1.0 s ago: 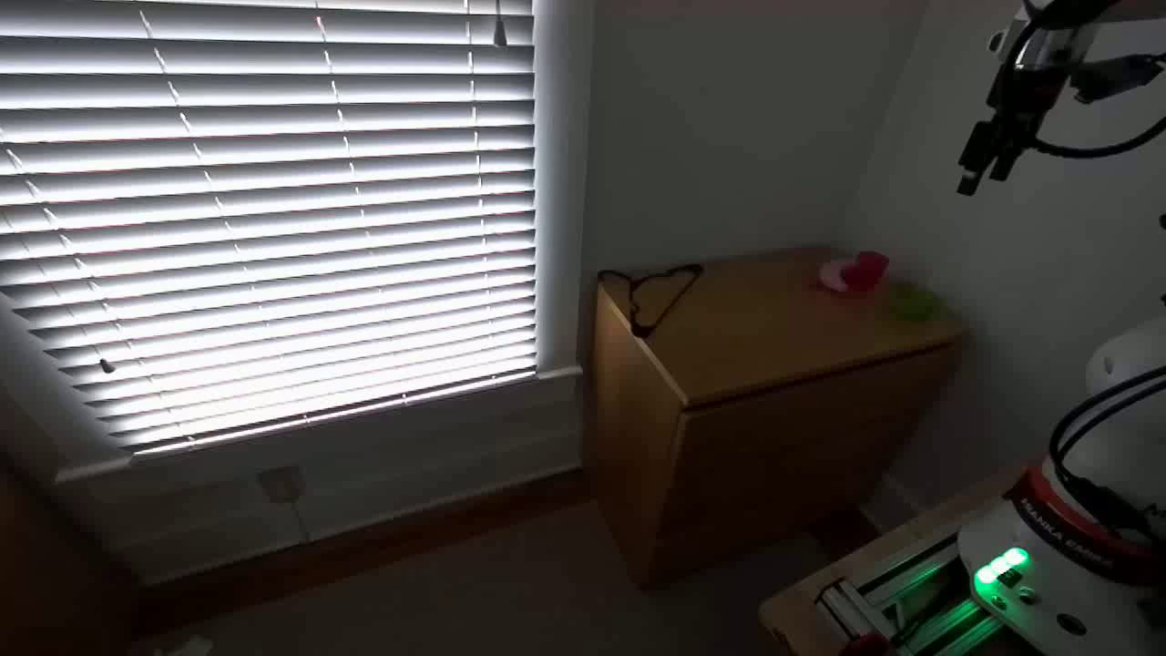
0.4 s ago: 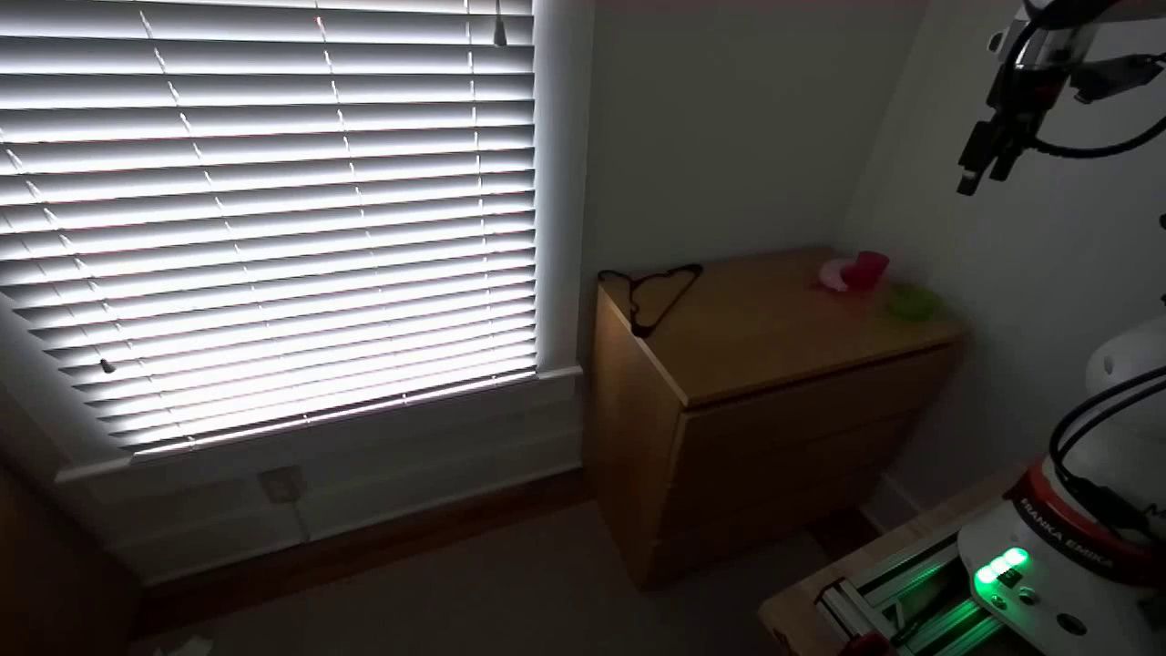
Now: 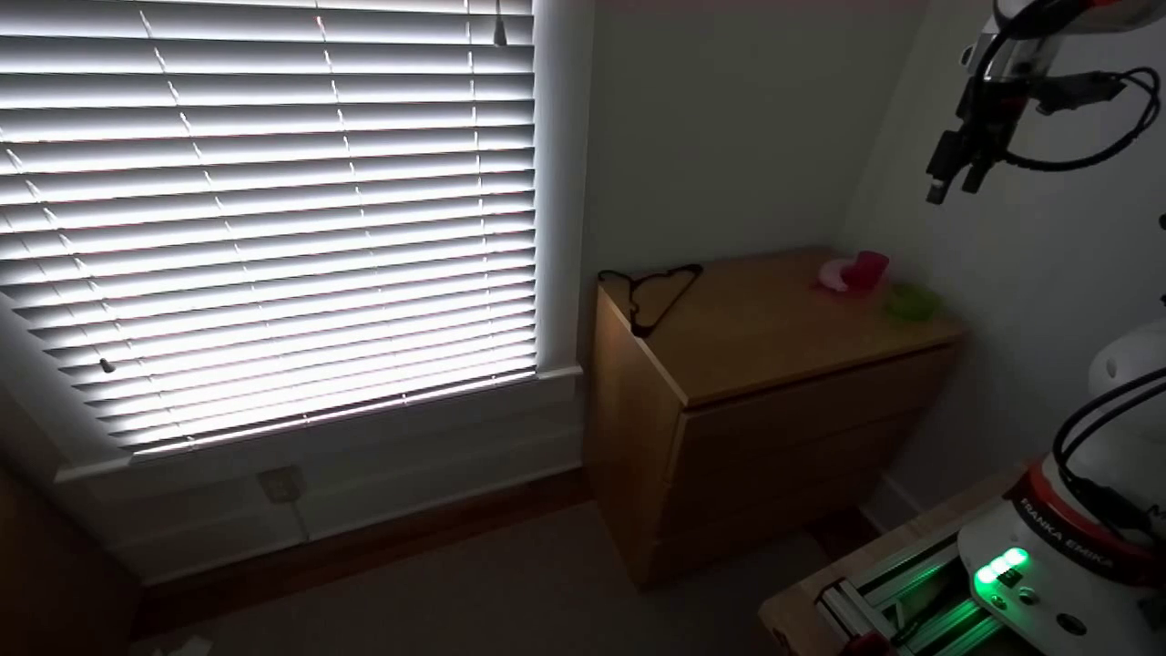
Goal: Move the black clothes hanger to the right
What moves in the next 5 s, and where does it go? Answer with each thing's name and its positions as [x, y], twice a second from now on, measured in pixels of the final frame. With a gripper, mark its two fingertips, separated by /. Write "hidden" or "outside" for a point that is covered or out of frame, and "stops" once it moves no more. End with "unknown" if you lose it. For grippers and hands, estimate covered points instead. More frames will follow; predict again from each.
gripper: [968, 192]/[937, 203] [839, 235]/[797, 234] [756, 254]/[714, 243] [733, 258]/[693, 246] [708, 281]/[669, 271] [678, 303]/[640, 297] [663, 313]/[626, 309] [650, 321]/[627, 319] [648, 324]/[628, 325] [638, 328]/[631, 329] [630, 325]/[623, 326]

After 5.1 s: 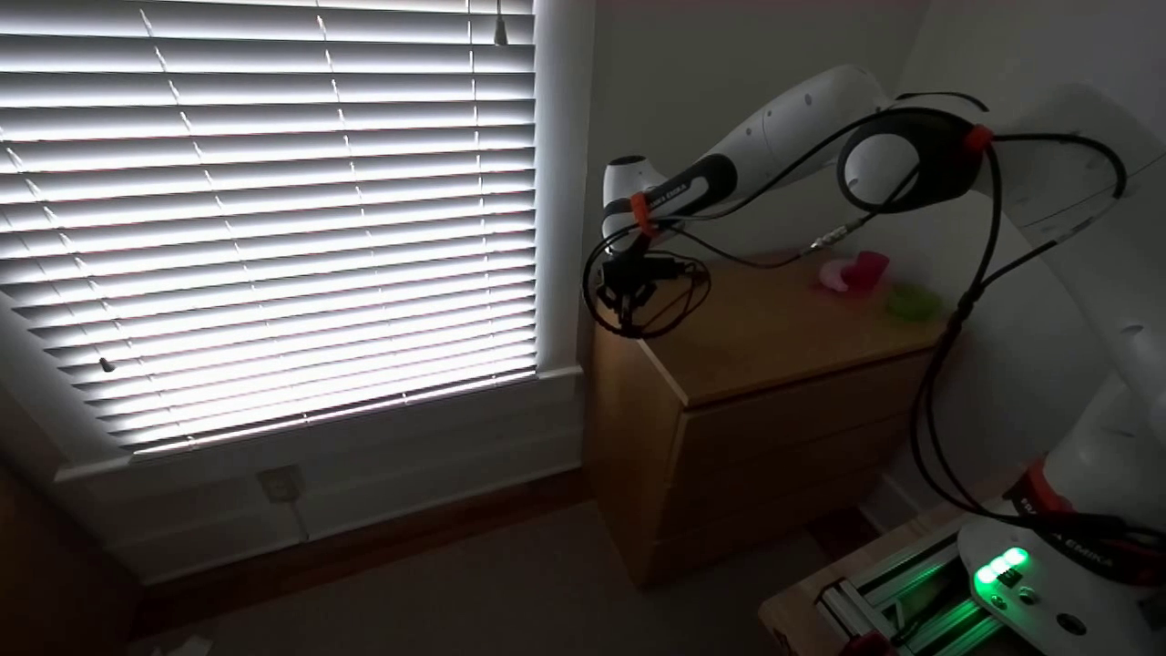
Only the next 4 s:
black clothes hanger: [652, 292] [682, 277] [743, 272] [774, 282] [804, 292] [820, 299] stops
gripper: [629, 321]/[622, 322] [649, 285]/[641, 284] [700, 270]/[693, 268] [738, 270]/[731, 268] [754, 282]/[748, 279] [764, 299]/[757, 297] [768, 306]/[761, 304] [774, 300]/[758, 296] [788, 268]/[751, 259]

